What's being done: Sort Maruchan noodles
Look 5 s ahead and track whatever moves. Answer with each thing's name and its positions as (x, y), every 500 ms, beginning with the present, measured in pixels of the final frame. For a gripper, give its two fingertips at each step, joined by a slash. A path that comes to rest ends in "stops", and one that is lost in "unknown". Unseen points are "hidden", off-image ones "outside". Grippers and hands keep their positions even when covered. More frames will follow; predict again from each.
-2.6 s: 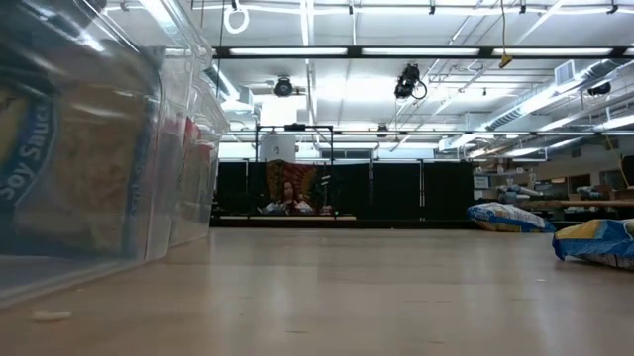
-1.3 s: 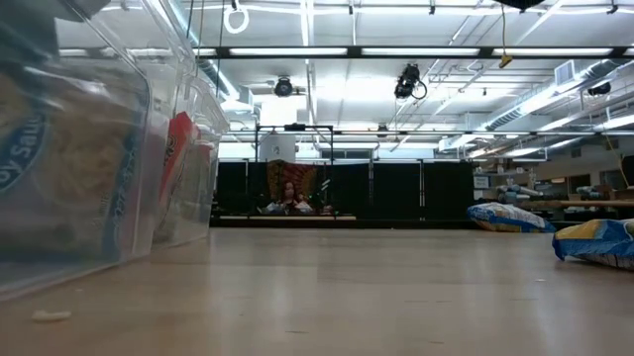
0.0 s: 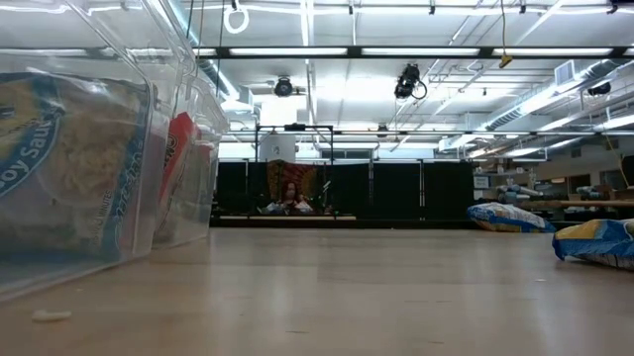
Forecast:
blue soy sauce ramen packet: (597, 243) (597, 243) (598, 244) (598, 244) (592, 232) (459, 47) (418, 40) (395, 33) (386, 25) (376, 17) (232, 45)
robot's right gripper: outside outside/(612, 195) outside/(613, 223) outside outside outside outside outside outside outside outside

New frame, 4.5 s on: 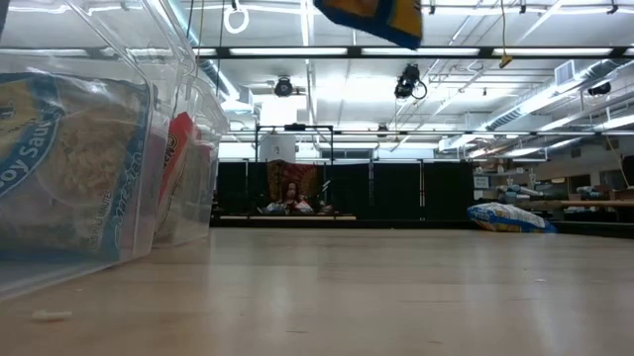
blue soy sauce ramen packet: (376, 17) (232, 45) (88, 73) (49, 115) (59, 152) (55, 162) (54, 170) stops
blue soy sauce ramen packet: hidden hidden hidden hidden hidden hidden hidden hidden hidden (627, 203) (565, 130)
robot's left gripper: outside outside outside outside (16, 101)/outside outside (50, 9)/outside outside outside outside outside

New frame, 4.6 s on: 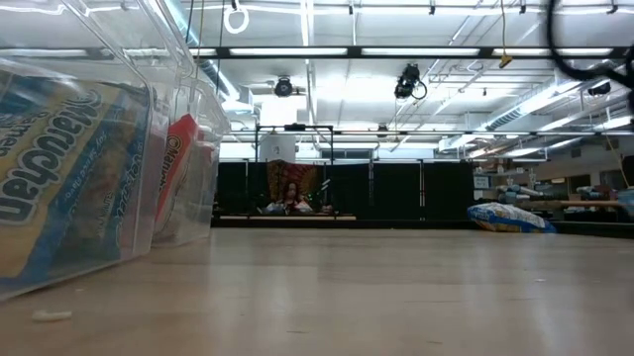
blue soy sauce ramen packet: (627, 203) (549, 111) (418, 13) hidden hidden hidden hidden hidden hidden (5, 44) (14, 66)

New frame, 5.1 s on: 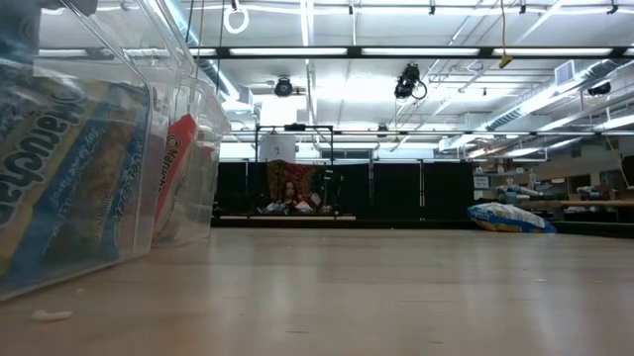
blue soy sauce ramen packet: (16, 71) (18, 91) stops
blue soy sauce ramen packet: (509, 219) (509, 219) (509, 219) (509, 219) (509, 218) (504, 217) (469, 193) (391, 91) hidden hidden hidden
robot's left gripper: outside outside outside outside outside (279, 3)/outside outside outside outside outside outside
robot's right gripper: outside outside (449, 54)/(475, 61) (472, 161)/(500, 159) (484, 216)/(519, 215) (489, 230)/(515, 231) (461, 200)/(463, 200) (387, 70)/(387, 70) outside outside outside

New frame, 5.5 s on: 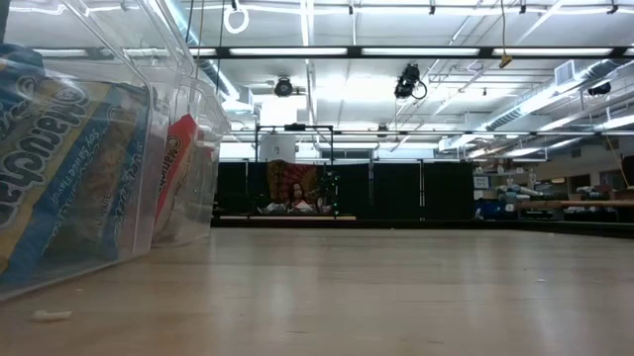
blue soy sauce ramen packet: (48, 172) (48, 172) (48, 172) (48, 172) (48, 172) (48, 172) (48, 172) (48, 172) (52, 173) stops
blue soy sauce ramen packet: (18, 91) (18, 91) (18, 91) (18, 92) (19, 97) (19, 99) (19, 99) (19, 99) (22, 103) (29, 110) (25, 109)
robot's right gripper: outside outside outside outside/(422, 29) outside/(416, 33) outside/(435, 24) outside/(442, 37) outside/(457, 39) outside/(466, 32) outside/(480, 39) outside/(474, 46)

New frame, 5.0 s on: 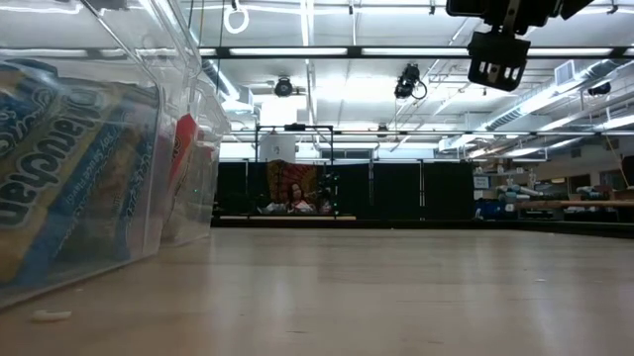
clear plastic bin of blue ramen: (84, 143) (79, 141) hidden hidden hidden (20, 133) (67, 141) (90, 147) (61, 125) (23, 93) (16, 87)
blue soy sauce ramen packet: (76, 170) (69, 169) hidden hidden hidden hidden (67, 169) (83, 170) (51, 153) (12, 111) (5, 102)
blue soy sauce ramen packet: (56, 174) (52, 174) hidden hidden hidden hidden (48, 143) (59, 146) (30, 126) hidden hidden
blue soy sauce ramen packet: (25, 109) (21, 105) hidden hidden hidden hidden (8, 79) (17, 85) hidden hidden hidden
small noodle crumb: (52, 316) (52, 316) (52, 316) (52, 316) (52, 316) (52, 316) (52, 316) (73, 319) (78, 319) stops
robot's right gripper: outside/(474, 46) outside/(477, 58) outside/(480, 58) outside/(480, 58) (491, 3)/(476, 61) outside/(479, 56) outside/(479, 56) outside/(480, 56) outside/(485, 54) (463, 4)/(450, 56) (330, 70)/(332, 93)

